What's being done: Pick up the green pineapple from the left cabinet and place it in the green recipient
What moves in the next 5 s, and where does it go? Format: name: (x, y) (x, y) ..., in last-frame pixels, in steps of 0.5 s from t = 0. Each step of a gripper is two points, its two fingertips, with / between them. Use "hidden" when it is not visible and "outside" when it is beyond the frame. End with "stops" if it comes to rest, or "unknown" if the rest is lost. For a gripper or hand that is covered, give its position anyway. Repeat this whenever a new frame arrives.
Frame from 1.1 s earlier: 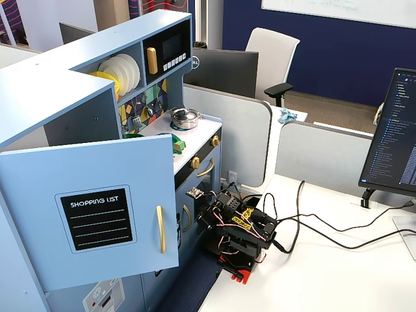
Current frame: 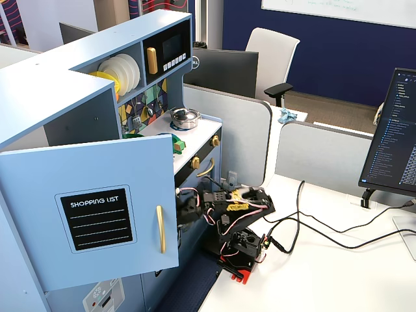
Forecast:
green toy pineapple: hidden hidden hidden hidden hidden hidden hidden hidden hidden (148, 125) (133, 126)
black robot gripper: (162, 224)/(164, 230) (148, 218)/(150, 228) (134, 212)/(135, 226) (126, 209)/(126, 225) (122, 209)/(122, 225) (116, 215)/(116, 226) (120, 216)/(120, 224) (138, 209)/(138, 217) (150, 168)/(147, 175) (146, 134)/(141, 140) (131, 128)/(126, 135)

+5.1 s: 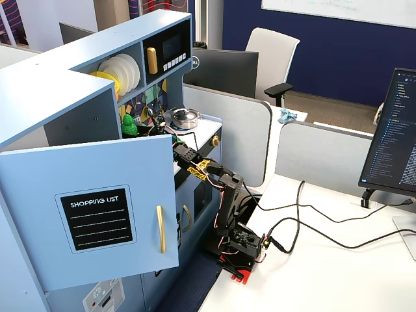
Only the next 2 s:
black robot gripper: (127, 128)/(123, 135) (128, 127)/(122, 135) (141, 134)/(135, 144) (169, 171)/(166, 178) (196, 231)/(197, 234)

